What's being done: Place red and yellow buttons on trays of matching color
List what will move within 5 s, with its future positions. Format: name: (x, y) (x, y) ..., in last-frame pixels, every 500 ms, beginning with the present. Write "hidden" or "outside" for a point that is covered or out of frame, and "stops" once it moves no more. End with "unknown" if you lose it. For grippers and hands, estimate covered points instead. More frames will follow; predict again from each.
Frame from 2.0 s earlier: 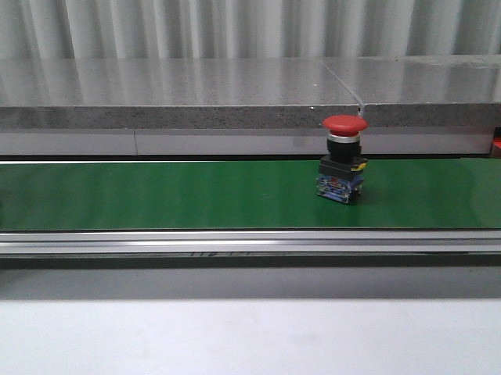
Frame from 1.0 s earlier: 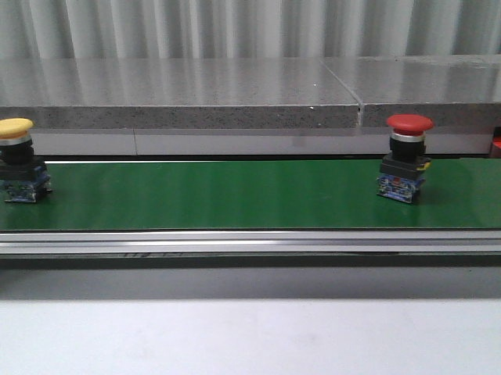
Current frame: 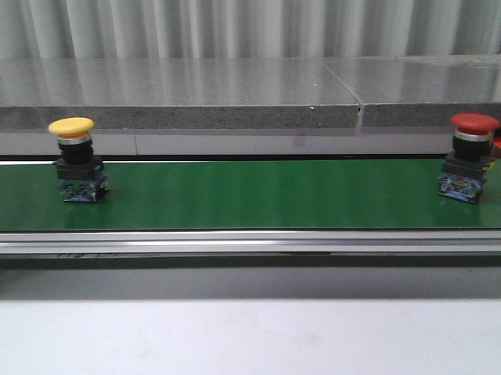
red mushroom push button: (468, 158) (489, 160) hidden hidden hidden hidden hidden hidden hidden hidden hidden
yellow mushroom push button: (79, 160) (110, 160) (142, 159) (172, 159) (203, 159) (233, 158) (264, 158) (296, 158) (327, 158) (357, 157) (390, 157)

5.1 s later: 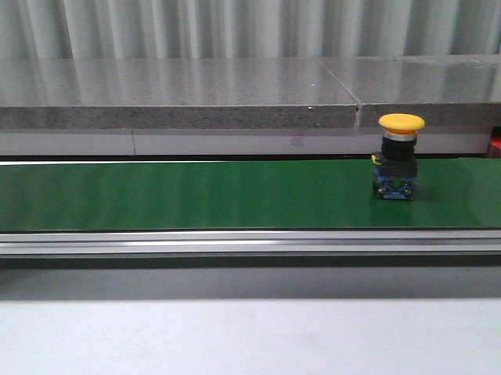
yellow mushroom push button: (397, 157) (432, 156) (465, 156) (488, 157) (499, 159) hidden hidden hidden hidden hidden hidden

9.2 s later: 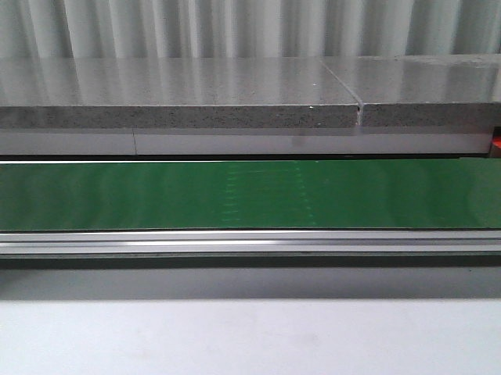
red mushroom push button: hidden hidden hidden hidden hidden hidden hidden hidden (11, 156) (22, 154) (47, 154)

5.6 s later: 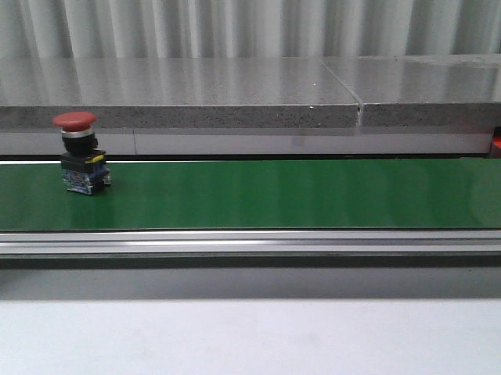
red mushroom push button: (82, 153) (111, 153) (140, 153) (165, 153) (194, 152) (224, 152) (252, 152) (280, 152) (308, 151) (337, 151) (366, 151)
yellow mushroom push button: hidden hidden hidden hidden hidden hidden hidden hidden (5, 173) (13, 161) (33, 159)

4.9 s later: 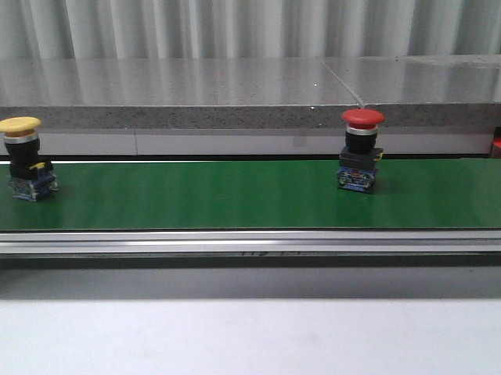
red mushroom push button: (360, 151) (391, 150) (420, 150) (449, 150) (476, 144) hidden hidden hidden hidden hidden hidden
yellow mushroom push button: (27, 159) (56, 159) (84, 158) (114, 158) (144, 158) (173, 157) (203, 157) (232, 157) (261, 156) (290, 156) (318, 156)

